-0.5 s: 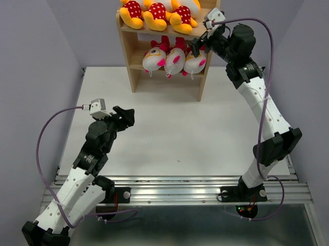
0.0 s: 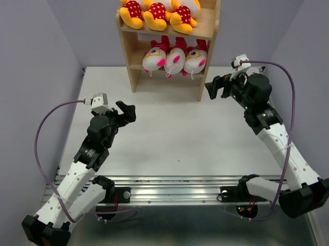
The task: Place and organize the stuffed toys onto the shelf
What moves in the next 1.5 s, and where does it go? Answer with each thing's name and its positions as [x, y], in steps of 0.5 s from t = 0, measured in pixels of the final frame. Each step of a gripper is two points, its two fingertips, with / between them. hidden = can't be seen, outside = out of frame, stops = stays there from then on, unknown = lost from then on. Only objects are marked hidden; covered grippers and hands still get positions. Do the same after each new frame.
robot's left gripper: [117, 110]/[133, 105] [116, 113]/[132, 108] [116, 114]/[132, 107] [113, 115]/[128, 107]
robot's right gripper: [207, 82]/[225, 75] [234, 106]/[252, 112] [237, 111]/[255, 118] [236, 115]/[255, 121]

